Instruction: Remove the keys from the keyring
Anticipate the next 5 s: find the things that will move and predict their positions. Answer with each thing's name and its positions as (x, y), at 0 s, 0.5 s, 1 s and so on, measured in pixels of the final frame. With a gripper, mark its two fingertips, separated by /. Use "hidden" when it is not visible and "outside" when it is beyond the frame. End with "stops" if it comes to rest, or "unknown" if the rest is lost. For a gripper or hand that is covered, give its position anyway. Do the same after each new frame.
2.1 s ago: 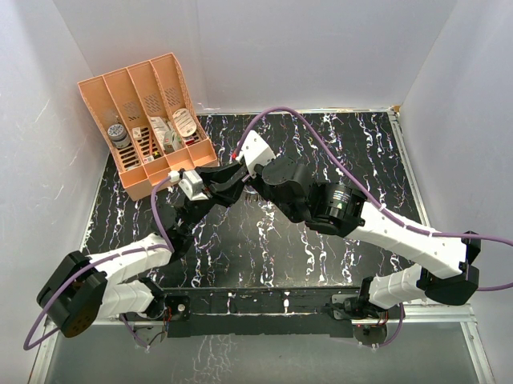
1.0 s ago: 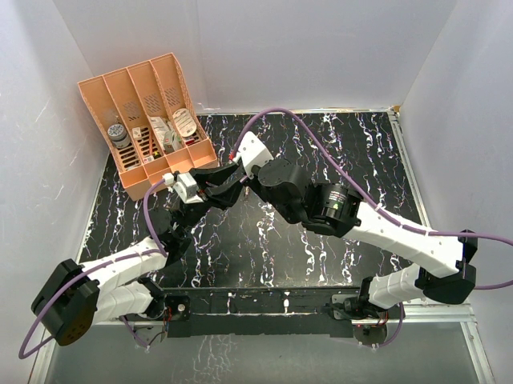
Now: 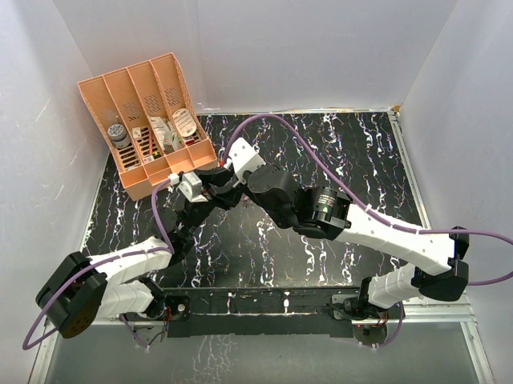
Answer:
robot's left gripper: (240, 165)/(250, 174) (243, 166)/(252, 174) (243, 166)/(252, 173) (243, 166)/(250, 173) (243, 166)/(250, 172) (244, 167)/(249, 171) (245, 168)/(248, 171) (243, 168)/(246, 170) (244, 166)/(246, 169) (245, 175)/(247, 179) (243, 186)/(245, 190)

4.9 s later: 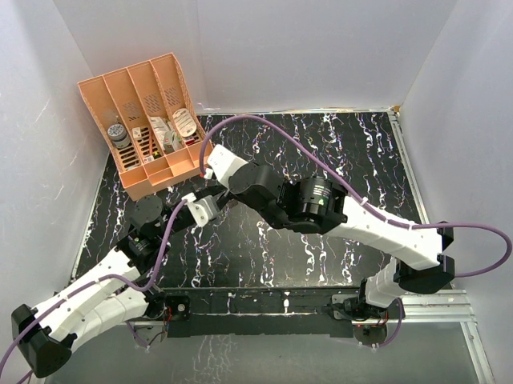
large metal keyring with clips: hidden (235, 213) (235, 213) (233, 215) (238, 216) (237, 225) (240, 240) (245, 223) (245, 197) (242, 192) (242, 190)
key with yellow tag: hidden hidden hidden hidden (241, 194) (237, 204) (234, 254) (251, 229) (262, 195) (259, 185) (258, 182)
robot's left gripper: (243, 184)/(245, 188) (246, 193)/(248, 197) (244, 198)/(245, 203) (238, 201)/(239, 206) (244, 203)/(245, 208) (243, 225)/(242, 230) (238, 240)/(237, 245) (252, 207)/(252, 212) (256, 178)/(257, 182) (254, 170)/(256, 174) (254, 168)/(256, 172)
robot's right gripper: (250, 179)/(251, 177) (249, 185)/(251, 183) (246, 189)/(247, 188) (238, 188)/(239, 186) (242, 186)/(243, 184) (256, 163)/(268, 152) (267, 155)/(289, 140) (265, 177)/(283, 160) (263, 184)/(280, 167) (269, 178)/(288, 159) (254, 187)/(267, 170)

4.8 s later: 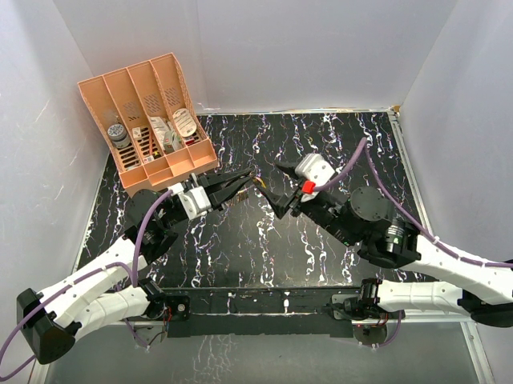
large metal keyring with clips: (242, 190) (241, 190) (243, 192) (244, 191) (243, 196) (243, 204) (244, 213) (255, 234) (251, 239) (244, 221) (239, 193)
key with yellow tag: (258, 182) (259, 182) (260, 179) (259, 177) (260, 175) (259, 180) (257, 190) (251, 189) (266, 172) (288, 148) (302, 130)
robot's left gripper: (254, 169)/(256, 173) (253, 168)/(255, 172) (256, 170)/(258, 174) (257, 169)/(258, 173) (254, 178)/(256, 182) (254, 188)/(255, 193) (256, 199)/(257, 204) (258, 219)/(257, 224) (250, 242)/(248, 247) (276, 196)/(276, 200) (253, 178)/(255, 180)
robot's right gripper: (257, 185)/(274, 165) (254, 186)/(264, 173) (253, 184)/(261, 173) (257, 176)/(259, 174) (261, 170)/(263, 168) (258, 175)/(259, 173) (252, 185)/(253, 182) (249, 198)/(250, 196) (249, 183)/(250, 181) (300, 137)/(302, 137) (303, 139)/(304, 138)

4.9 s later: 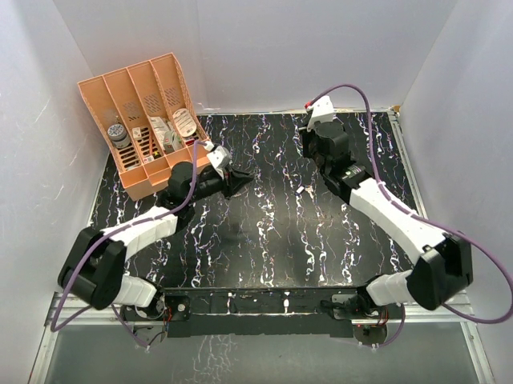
large metal keyring with clips: (239, 192) (242, 197) (244, 202) (247, 206) (246, 207) (245, 208) (244, 207) (242, 205) (235, 208) stops
key with yellow tag: (302, 130) hidden hidden (273, 175) hidden hidden hidden hidden hidden hidden (265, 169)
robot's left gripper: (252, 176)/(254, 178) (255, 190)/(256, 191) (254, 187)/(256, 188) (239, 186)/(258, 197) (237, 185)/(257, 196) (241, 183)/(259, 197) (242, 182)/(259, 196) (226, 176)/(247, 191) (217, 171)/(241, 185) (206, 163)/(233, 176) (177, 166)/(208, 170)
robot's right gripper: (304, 135)/(306, 134) (290, 157)/(292, 157) (281, 174)/(283, 173) (269, 170)/(273, 169) (257, 182)/(262, 179) (246, 190)/(252, 186) (246, 190)/(246, 190) (247, 192)/(248, 192) (236, 202)/(241, 197) (245, 160)/(262, 150) (299, 156)/(330, 155)

